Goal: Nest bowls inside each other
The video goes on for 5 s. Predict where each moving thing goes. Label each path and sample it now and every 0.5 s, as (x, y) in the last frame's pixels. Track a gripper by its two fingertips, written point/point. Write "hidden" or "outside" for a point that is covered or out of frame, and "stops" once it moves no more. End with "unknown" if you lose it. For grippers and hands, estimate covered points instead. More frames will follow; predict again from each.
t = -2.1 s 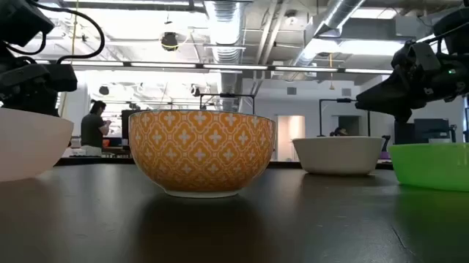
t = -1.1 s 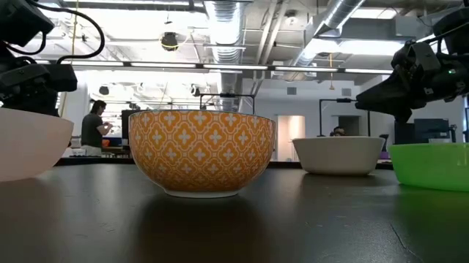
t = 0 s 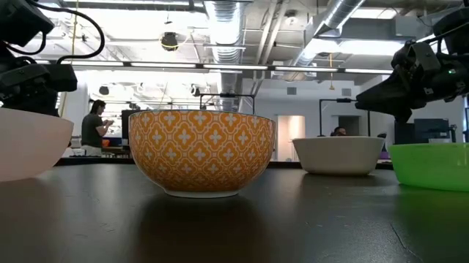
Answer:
pale pink bowl: (9, 145) (9, 145) (9, 145) (9, 145) (9, 145) (9, 145) (9, 145) (9, 145) (9, 145) (14, 136) (56, 97)
orange patterned bowl: (202, 152) (202, 152) (202, 152) (202, 152) (202, 152) (202, 152) (202, 152) (202, 152) (207, 152) (229, 153) (229, 153)
left gripper: (59, 126)/(53, 127) (59, 126)/(53, 127) (59, 126)/(53, 127) (59, 126)/(53, 127) (59, 126)/(53, 127) (59, 126)/(53, 127) (69, 120)/(64, 123) (111, 96)/(109, 101) (114, 80)/(112, 83) stops
right gripper: (355, 106)/(357, 97) (354, 104)/(355, 96) (353, 94)/(353, 84) (331, 61)/(335, 49) (207, 19)/(213, 14) outside outside outside (6, 108)/(20, 98) (29, 147)/(40, 134) (42, 110)/(53, 99)

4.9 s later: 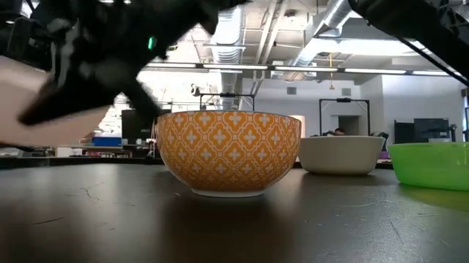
pale pink bowl: (37, 104) (135, 70) (194, 89) (195, 117) (193, 127) (194, 128) (194, 129) (195, 129) (195, 129) hidden hidden
left gripper: (116, 79)/(114, 82) (116, 79)/(114, 82) (116, 79)/(114, 82) (116, 80)/(115, 83) (116, 80)/(115, 83) (116, 81)/(115, 84) (115, 82)/(114, 86) (115, 83)/(114, 87) (115, 84)/(113, 87) (114, 86)/(113, 89) (113, 88)/(112, 91)
right gripper: (20, 121)/(31, 110) (132, 68)/(140, 58) (191, 82)/(195, 75) (189, 110)/(194, 104) (190, 119)/(195, 114) (187, 107)/(192, 101) (183, 91)/(188, 85) (179, 85)/(185, 79) (174, 114)/(188, 113) (186, 116)/(196, 113) (207, 94)/(211, 89)

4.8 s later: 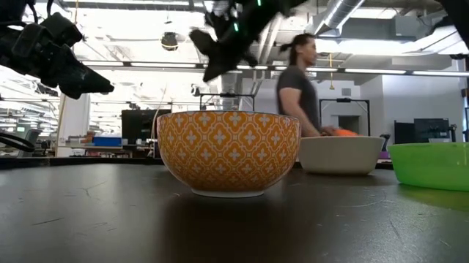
off-white bowl: (339, 155) (339, 155) (339, 155) (339, 155) (339, 155) (339, 155) (322, 142) (282, 111) (234, 88) (201, 109) (196, 120)
left gripper: (114, 87)/(112, 91) (113, 89)/(111, 93) (113, 90)/(112, 93) (114, 89)/(112, 93) (117, 79)/(116, 83) (118, 76)/(117, 80) stops
right gripper: (204, 81)/(209, 75) (211, 113)/(215, 110) (219, 105)/(221, 99) (299, 97)/(302, 91) (343, 122)/(357, 124) (361, 142)/(372, 143) (353, 138)/(359, 138) (308, 105)/(314, 107) (258, 81)/(263, 83) (223, 105)/(229, 107) (219, 116)/(225, 118)

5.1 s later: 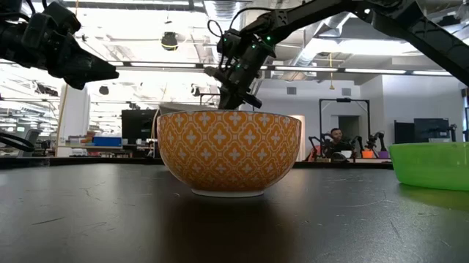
left gripper: (119, 74)/(118, 77) (119, 74)/(118, 77) (119, 74)/(118, 77) (119, 73)/(117, 77) (118, 75)/(117, 78) (118, 76)/(116, 79) (117, 75)/(116, 79) (115, 82)/(113, 85) (113, 87)/(111, 91) (115, 85)/(113, 89) (118, 83)/(116, 87)
right gripper: (219, 118)/(225, 119) (215, 116)/(223, 117) (212, 114)/(220, 115) (202, 111)/(208, 108) (206, 128)/(212, 126) (201, 107)/(205, 103) (212, 67)/(210, 59) (237, 57)/(229, 46) (256, 76)/(243, 65) (255, 108)/(241, 99) (253, 140)/(239, 133)

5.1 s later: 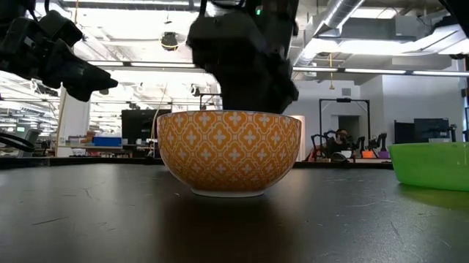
orange patterned bowl: (229, 153) (225, 153) (208, 120) (192, 73) (196, 80) (191, 105) (188, 123) (193, 128) hidden hidden hidden
right gripper: (253, 146)/(238, 140) (248, 143)/(241, 141) (237, 112)/(232, 108) (222, 72)/(217, 66) (218, 83)/(213, 77) (211, 108)/(206, 104) (208, 126)/(204, 123) (217, 131)/(212, 129) (219, 131)/(208, 129) (217, 129)/(206, 126) (220, 124)/(212, 121)

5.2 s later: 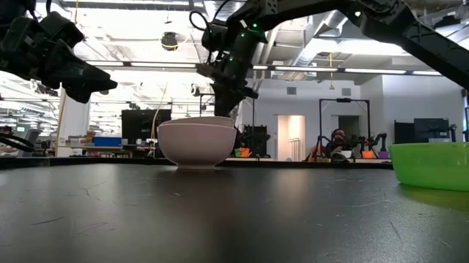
left gripper: (117, 83)/(116, 87) (116, 83)/(114, 87) (114, 82)/(113, 86) (113, 82)/(111, 86) (114, 82)/(112, 87) (115, 83)/(113, 87) (114, 83)/(113, 87) (115, 81)/(113, 85) (116, 77)/(115, 81) (118, 74)/(116, 78) (119, 72)/(117, 75)
right gripper: (221, 121)/(215, 119) (235, 97)/(230, 95) (248, 74)/(244, 71) (262, 50)/(259, 47) (253, 72)/(251, 69) (225, 98)/(225, 94) (221, 118)/(220, 115) (250, 115)/(248, 111) (321, 101)/(319, 96) (392, 87)/(389, 82) (435, 79)/(432, 73)

